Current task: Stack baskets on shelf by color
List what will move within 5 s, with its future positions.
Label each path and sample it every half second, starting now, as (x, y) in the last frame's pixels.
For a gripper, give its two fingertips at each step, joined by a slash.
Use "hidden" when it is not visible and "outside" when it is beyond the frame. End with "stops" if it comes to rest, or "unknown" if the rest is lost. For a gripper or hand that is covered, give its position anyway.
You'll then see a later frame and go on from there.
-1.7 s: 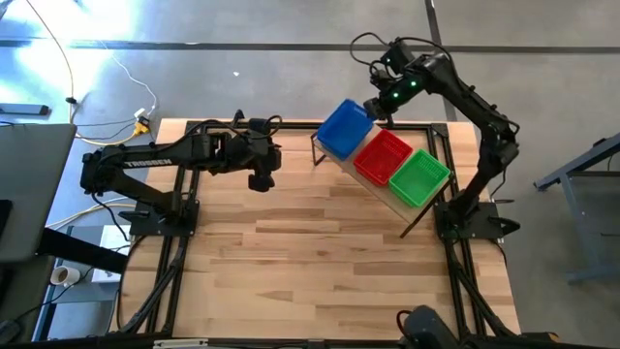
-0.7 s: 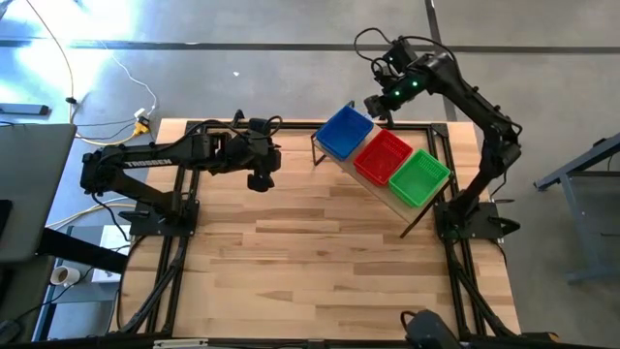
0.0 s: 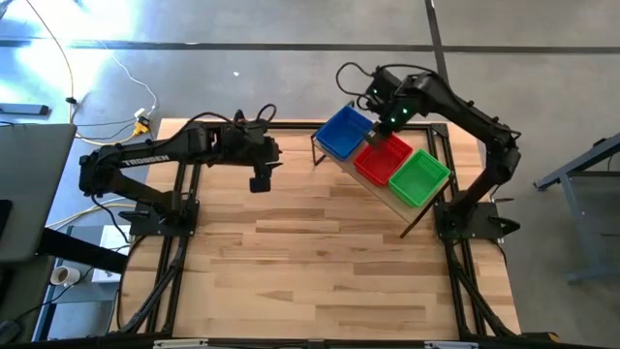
robot's left gripper: (281, 154)/(282, 163) (281, 152)/(281, 161) (281, 152)/(281, 161) (281, 152)/(281, 161) (281, 152)/(281, 161) (281, 151)/(282, 161) (284, 149)/(284, 159) (283, 148)/(284, 158) (283, 148)/(284, 157) (279, 151)/(280, 160) (254, 156)/(255, 165)
robot's right gripper: (374, 136)/(380, 132) (401, 124)/(408, 120) (423, 138)/(431, 135) (426, 155)/(433, 152) (421, 148)/(428, 146) (397, 182)/(403, 178) (394, 212)/(401, 208) (396, 217)/(402, 213) (397, 211)/(404, 208) (388, 192)/(394, 186) (369, 160)/(375, 154)

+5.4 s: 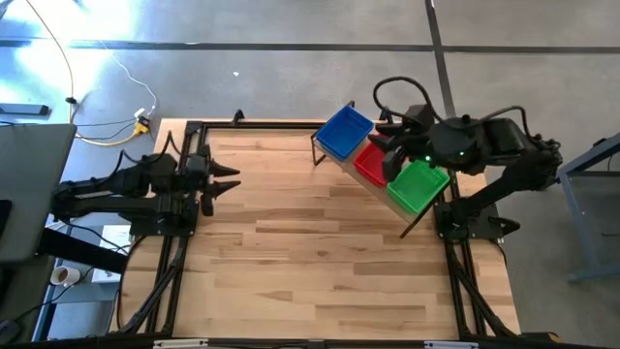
robot's left gripper: (241, 173)/(242, 181) (231, 181)/(232, 189) (243, 187)/(243, 195) stops
robot's right gripper: (368, 137)/(374, 130) (388, 128)/(394, 121) (441, 111)/(447, 106) (434, 140)/(438, 135) (411, 180)/(410, 173) (422, 228)/(415, 221) (448, 253)/(439, 246) (473, 278)/(462, 275) (485, 288)/(474, 286) stops

